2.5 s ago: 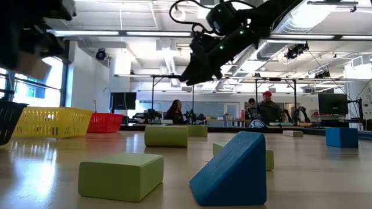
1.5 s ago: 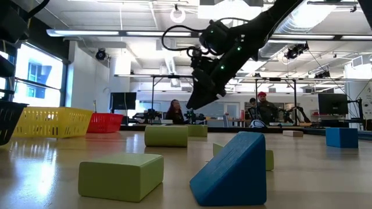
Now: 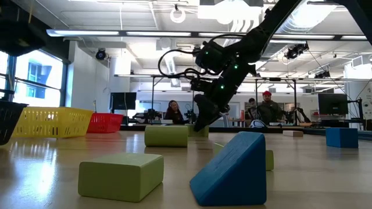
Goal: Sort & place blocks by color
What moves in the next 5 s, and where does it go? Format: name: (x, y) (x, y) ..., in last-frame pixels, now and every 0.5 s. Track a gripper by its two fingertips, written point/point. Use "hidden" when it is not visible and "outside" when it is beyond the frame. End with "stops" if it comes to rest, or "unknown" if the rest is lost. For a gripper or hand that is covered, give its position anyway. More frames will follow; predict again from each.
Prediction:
green arch block: (198, 131) (180, 107) (162, 83) (149, 60) (143, 39) (142, 37) (142, 37) (134, 50) (125, 63) (117, 74) (108, 85)
robot's left gripper: outside (83, 73)/(67, 73) (108, 65)/(95, 70) (130, 41)/(118, 48) (139, 26)/(129, 33) (144, 29)/(133, 33) (145, 32)/(134, 36) (142, 33)/(135, 35) (128, 58)/(123, 62) (115, 68)/(113, 73) (102, 84)/(103, 88)
robot's right gripper: (196, 131)/(198, 130) (191, 127)/(191, 127) (160, 93)/(160, 93) (149, 59)/(149, 59) (142, 43)/(142, 44) (139, 39)/(139, 40) (139, 39)/(139, 40) (139, 39)/(139, 40) (138, 46)/(139, 58) (139, 51)/(141, 62) (140, 52)/(142, 63)

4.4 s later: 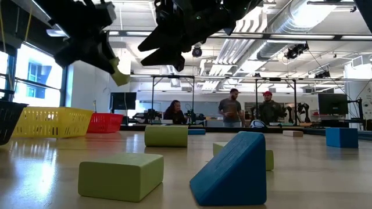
green arch block: (119, 72) (110, 83) (102, 93) (99, 95) hidden hidden hidden hidden hidden hidden hidden
robot's left gripper: (117, 65)/(115, 70) (105, 81)/(105, 85) (98, 88)/(100, 91) (96, 88)/(99, 91) (95, 87)/(99, 92) (101, 93)/(105, 95) (108, 92)/(109, 92) (110, 90)/(110, 91) (111, 90)/(111, 90) (115, 88)/(116, 88) (115, 88)/(116, 88)
robot's right gripper: (139, 50)/(141, 62) (140, 51)/(142, 63) (140, 52)/(142, 63) (141, 53)/(143, 65) (142, 54)/(144, 66) (149, 66)/(152, 76) (180, 95)/(184, 101) (233, 114)/(236, 115) (294, 125)/(289, 122) (344, 128)/(331, 123) (347, 118)/(336, 113)

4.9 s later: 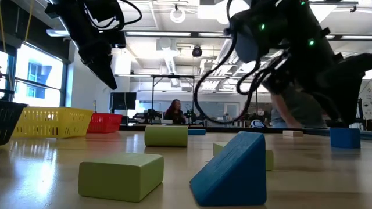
blue cube: (345, 138) (345, 138) (345, 138) (345, 138) (346, 138) (311, 128) (239, 84) (200, 45) (192, 22) stops
robot's left gripper: (115, 88)/(116, 88) (115, 88)/(116, 88) (115, 88)/(116, 88) (115, 88)/(116, 88) (115, 88)/(116, 88) (115, 88)/(116, 88) (126, 82)/(125, 82) (154, 49)/(152, 49) (166, 21)/(165, 20) (183, 23)/(184, 24) (189, 19)/(191, 22)
robot's right gripper: (352, 124)/(339, 119) (328, 98)/(326, 95) (326, 107)/(335, 109) (332, 124)/(343, 125) (338, 134)/(348, 135) (314, 128)/(319, 130) (221, 66)/(224, 72) (199, 37)/(201, 44) (194, 15)/(195, 22) stops

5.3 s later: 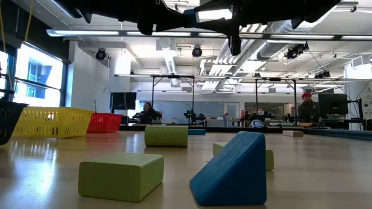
blue cube: (190, 19) (190, 19) (188, 28) (172, 50) (136, 70) (81, 83) (47, 89) (40, 98) (41, 110) hidden hidden
robot's left gripper: (189, 20)/(191, 23) (192, 14)/(192, 17) (191, 18)/(191, 21) (175, 49)/(174, 53) (140, 66)/(138, 70) (87, 80)/(85, 82) (50, 87)/(47, 88) (47, 95)/(45, 97) (45, 97)/(40, 99) (42, 97)/(36, 99) (66, 84)/(60, 85)
robot's right gripper: (194, 13)/(194, 20) (194, 14)/(194, 22) (194, 17)/(195, 25) (196, 19)/(197, 36) (214, 25)/(218, 49) (223, 3)/(229, 30) (266, 43)/(280, 62) (325, 89)/(349, 104) outside outside outside

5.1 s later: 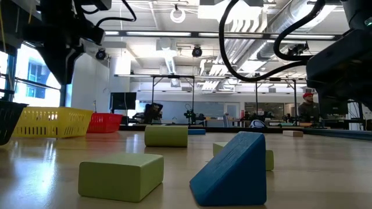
long wooden plank: hidden hidden (257, 114) (219, 90) (174, 56) (163, 41) (155, 41) (147, 41) (86, 52) (16, 55) hidden
robot's left gripper: (69, 83)/(64, 85) (75, 83)/(70, 85) (86, 82)/(81, 83) (123, 70)/(121, 69) (145, 54)/(143, 49) (162, 33)/(160, 22) (165, 26)/(164, 19) (157, 36)/(155, 32) (102, 66)/(98, 62) (19, 66)/(6, 60) outside
robot's right gripper: outside outside (261, 117)/(269, 121) (189, 71)/(194, 77) (165, 34)/(168, 40) (159, 6)/(160, 12) outside/(160, 6) (158, 0)/(160, 9) (161, 16)/(165, 25) (162, 25)/(167, 34) (163, 26)/(167, 35)

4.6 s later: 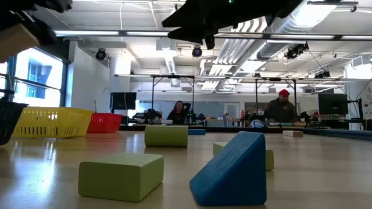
robot's left gripper: outside outside outside outside (22, 65)/outside (81, 51)/(70, 49) (95, 60)/(89, 57) (105, 56)/(102, 51) stops
robot's right gripper: (162, 25)/(167, 34) (163, 27)/(167, 36) (164, 32)/(168, 41) (165, 36)/(169, 44) (171, 47)/(178, 54) (178, 55)/(185, 59) (190, 64)/(194, 67) (194, 62)/(197, 64) (192, 83)/(194, 84) (194, 103)/(195, 102) (194, 113)/(193, 112)

